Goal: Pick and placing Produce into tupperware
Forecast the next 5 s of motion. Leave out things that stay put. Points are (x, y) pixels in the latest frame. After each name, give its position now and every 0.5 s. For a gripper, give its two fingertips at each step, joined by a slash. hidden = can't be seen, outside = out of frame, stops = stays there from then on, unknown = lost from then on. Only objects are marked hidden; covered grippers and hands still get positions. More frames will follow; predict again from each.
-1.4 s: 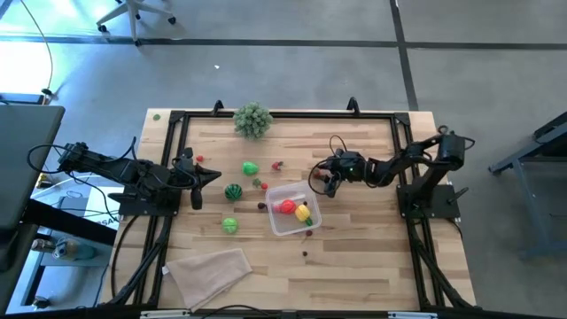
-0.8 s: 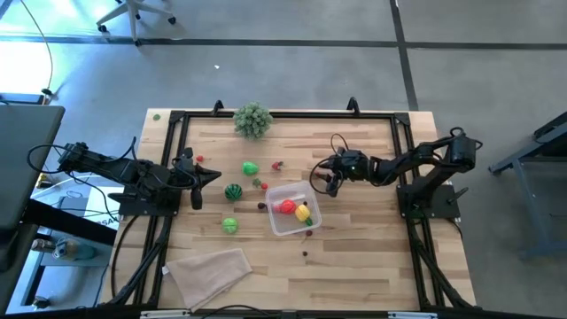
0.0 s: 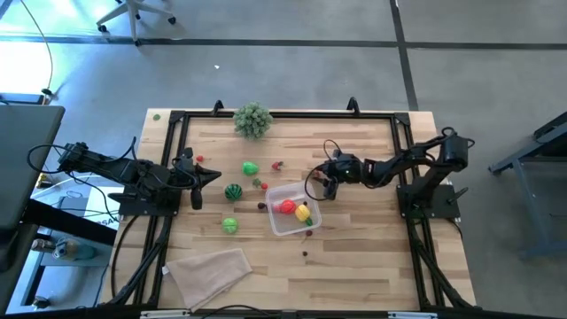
red strawberry: (318, 174) (318, 173) (317, 173) (317, 173) (315, 171) (311, 172) (297, 186) hidden hidden hidden hidden
robot's right gripper: (313, 179)/(315, 171) (312, 180)/(314, 172) (312, 179)/(314, 171) (312, 178)/(314, 172) (312, 171)/(315, 165) (311, 170)/(312, 163) (294, 193)/(295, 186) (297, 201)/(298, 194) (298, 203)/(300, 194) (297, 200)/(299, 189) (300, 192)/(304, 182)

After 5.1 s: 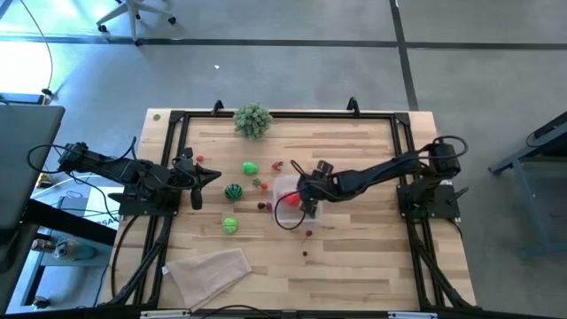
clear plastic container: (298, 199) (300, 193) (303, 186) stops
robot's right gripper: (302, 189)/(306, 180) (308, 181)/(313, 172) (310, 179)/(315, 170) (320, 183)/(326, 173) (330, 221)/(338, 211) (321, 236)/(327, 225) (324, 229)/(328, 217) (325, 209)/(325, 197) (318, 234)/(317, 223) (314, 238)/(315, 227) (311, 240)/(312, 228)

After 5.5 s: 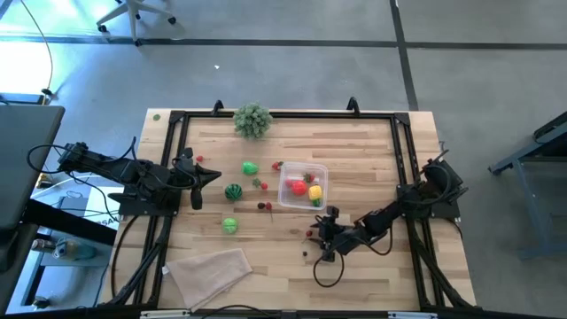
dark red cherry: (309, 233) (309, 233) (309, 233) (309, 233) (308, 235) (309, 222) (311, 196) (311, 189) hidden hidden hidden
robot's right gripper: (309, 238)/(310, 227) (308, 238)/(308, 230) (307, 237)/(308, 230) (308, 236)/(308, 231) (307, 236)/(307, 233) (306, 233)/(306, 230) (309, 191)/(310, 188) (304, 194)/(305, 191) (301, 196)/(301, 193) stops

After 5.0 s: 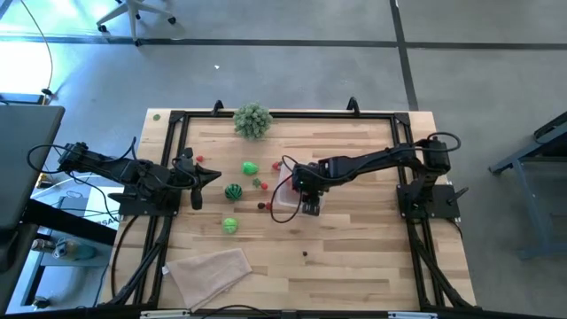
robot's right gripper: (303, 200)/(304, 193) (303, 197)/(304, 189) (320, 218)/(321, 209) (323, 244)/(322, 235) (311, 255)/(308, 247) (308, 257)/(306, 249) stops

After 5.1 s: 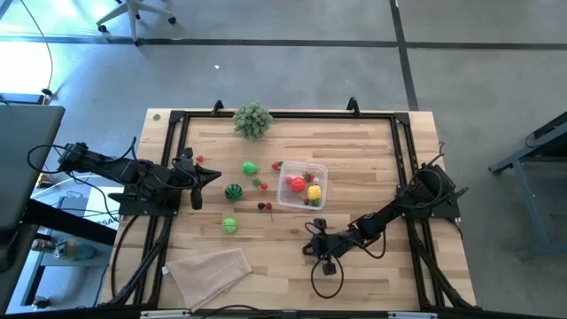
small dark berry: (305, 251) (302, 250) (300, 214) hidden hidden hidden hidden hidden (292, 197) stops
robot's right gripper: (305, 255)/(304, 251) (302, 254)/(302, 251) (299, 221)/(299, 216) (301, 186)/(301, 182) (300, 197)/(300, 194) (302, 199)/(303, 195) (303, 200)/(303, 197) (302, 201)/(303, 195) (300, 192)/(300, 185) (322, 191)/(323, 183) (335, 180)/(337, 173)

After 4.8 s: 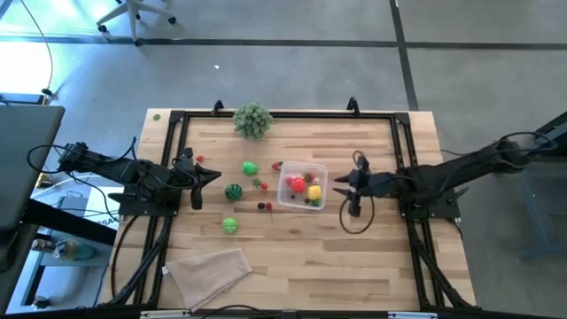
robot's left gripper: (221, 174)/(221, 174) (221, 174)/(221, 174) (221, 174)/(221, 174) (221, 174)/(221, 174) (221, 174)/(221, 174) (221, 172)/(221, 172) (222, 173)/(222, 173) (221, 160)/(221, 160) (255, 157)/(255, 157) (268, 161)/(268, 161) (272, 153)/(271, 160)
robot's right gripper: (332, 189)/(333, 182) (333, 175)/(333, 168) (338, 169)/(338, 162) (355, 168)/(355, 166) (360, 169)/(360, 169) stops

